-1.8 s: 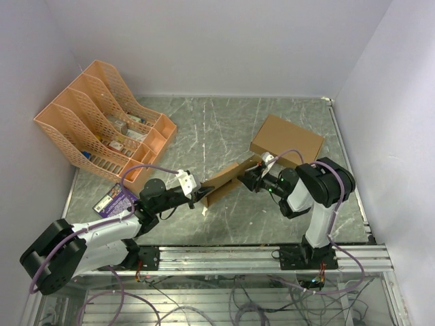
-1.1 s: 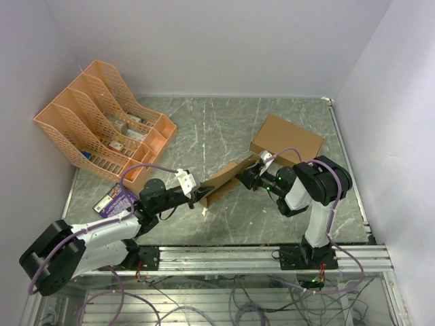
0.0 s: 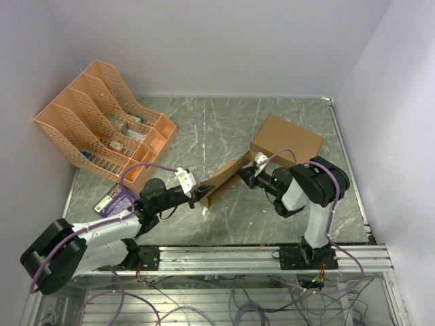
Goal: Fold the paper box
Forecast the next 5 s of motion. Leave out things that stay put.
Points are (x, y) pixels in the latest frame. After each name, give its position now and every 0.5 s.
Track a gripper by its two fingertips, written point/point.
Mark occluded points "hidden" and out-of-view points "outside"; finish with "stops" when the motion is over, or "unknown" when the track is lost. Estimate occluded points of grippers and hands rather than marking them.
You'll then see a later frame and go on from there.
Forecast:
brown cardboard box with flaps: (225, 179) (224, 179) (223, 179) (222, 178) (221, 176) (220, 174) (219, 174) (217, 174) (214, 174) (212, 174) (210, 174)
robot's left gripper: (215, 187)/(215, 187) (215, 187)/(215, 187) (213, 186)/(213, 186) (212, 184)/(212, 184) (211, 182)/(211, 182) (209, 178)/(209, 178) (206, 176)/(206, 176) (204, 176)/(204, 176) (200, 174)/(200, 174) (198, 176)/(198, 176) (196, 175)/(196, 175)
robot's right gripper: (236, 170)/(236, 169) (235, 170)/(236, 169) (234, 169)/(235, 168) (233, 170)/(237, 165) (232, 164)/(232, 163) (232, 163)/(235, 160) (231, 161)/(234, 157) (228, 166)/(233, 159) (227, 168)/(232, 160) (226, 169)/(228, 167) (223, 169)/(225, 165)

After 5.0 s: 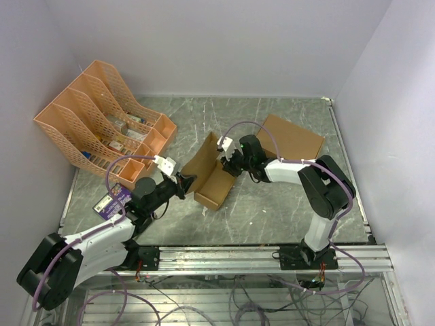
robot's right gripper: (223, 169)/(225, 165) (224, 171)/(227, 165) (226, 169)/(226, 168) (225, 172)/(228, 167) (225, 165)/(229, 159) (227, 168)/(230, 162) (227, 166)/(227, 165) (226, 167)/(226, 167) (228, 169)/(230, 165) (228, 166)/(232, 159) (237, 164)/(242, 155)

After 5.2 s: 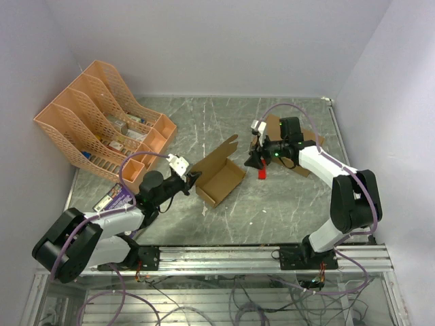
robot's left gripper: (201, 172)/(201, 172) (203, 167)/(203, 167) (202, 170)/(202, 170) (208, 175)/(208, 175) (205, 173)/(205, 173) (212, 175)/(212, 175) (211, 174)/(211, 174) (208, 173)/(208, 173) (206, 171)/(206, 171) (203, 169)/(205, 170) (195, 165)/(208, 169)
robot's right gripper: (244, 164)/(248, 154) (255, 168)/(256, 168) (249, 172)/(249, 172) (239, 162)/(239, 162) (255, 160)/(256, 160) (245, 170)/(246, 170) (241, 169)/(242, 169) (250, 166)/(253, 164) (252, 170)/(266, 165) (255, 171)/(270, 168) (256, 170)/(268, 168)

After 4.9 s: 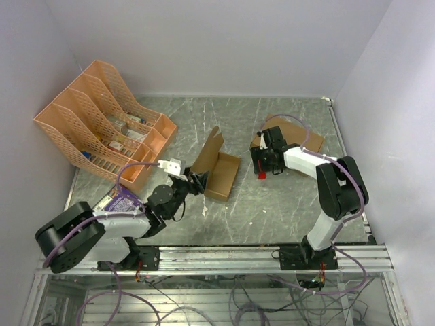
red block: (262, 170) (258, 161) (234, 161) hidden hidden hidden hidden (222, 177) stops
robot's left gripper: (195, 166)/(208, 169) (194, 169)/(206, 172) (193, 172)/(206, 175) (191, 172)/(204, 174) (191, 172)/(204, 174) (191, 171)/(204, 174) (190, 171)/(203, 174) (189, 166)/(203, 169) (182, 144)/(201, 145) (203, 147)/(210, 149) (209, 147)/(209, 147)
robot's right gripper: (255, 171)/(269, 168) (260, 167)/(265, 165) (230, 160)/(231, 153) (224, 173)/(220, 168) (225, 178)/(219, 174) (225, 179)/(219, 175) (226, 179)/(217, 173) (230, 162)/(224, 152) (241, 143)/(246, 134) (246, 143)/(252, 135) (252, 141)/(258, 133)

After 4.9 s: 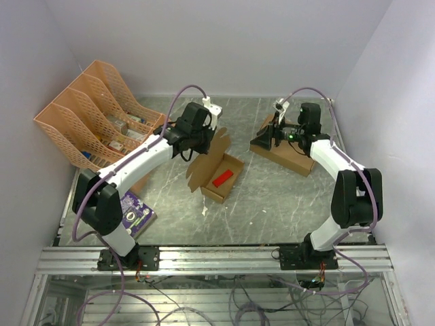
robot's left gripper: (209, 148)/(209, 148) (214, 147)/(214, 147) (222, 146)/(222, 146) (223, 140)/(225, 147) (184, 128)/(200, 137) (174, 162)/(188, 164) (176, 156)/(190, 158) (183, 156)/(190, 158) (188, 155)/(192, 157) (191, 155)/(193, 156) (196, 155)/(196, 155)
robot's right gripper: (251, 141)/(256, 134) (259, 140)/(266, 128) (268, 140)/(279, 124) (265, 159)/(273, 142) (263, 154)/(270, 139) (252, 151)/(260, 136) (249, 152)/(255, 140) (248, 151)/(253, 143) (247, 151)/(249, 148) stops

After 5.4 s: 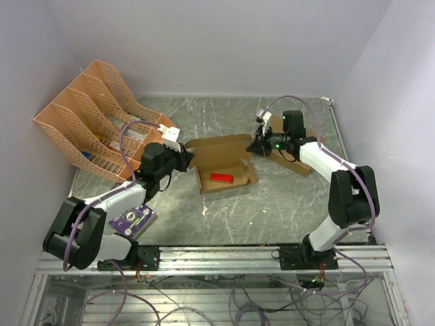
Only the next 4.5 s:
robot's left gripper: (193, 154)/(194, 154) (174, 151)/(189, 155) (199, 113)/(214, 123) (213, 139)/(219, 146) (209, 147)/(209, 147) (207, 149)/(207, 149) (208, 149)/(208, 149) (208, 148)/(208, 148) (209, 148)/(209, 148) (211, 150)/(211, 150)
robot's right gripper: (246, 150)/(246, 149) (247, 154)/(252, 145) (257, 157)/(263, 149) (257, 159)/(262, 153) (257, 159)/(263, 153) (254, 157)/(256, 156) (247, 154)/(249, 153) (243, 158)/(247, 156) (237, 162)/(241, 159) (235, 159)/(239, 156)

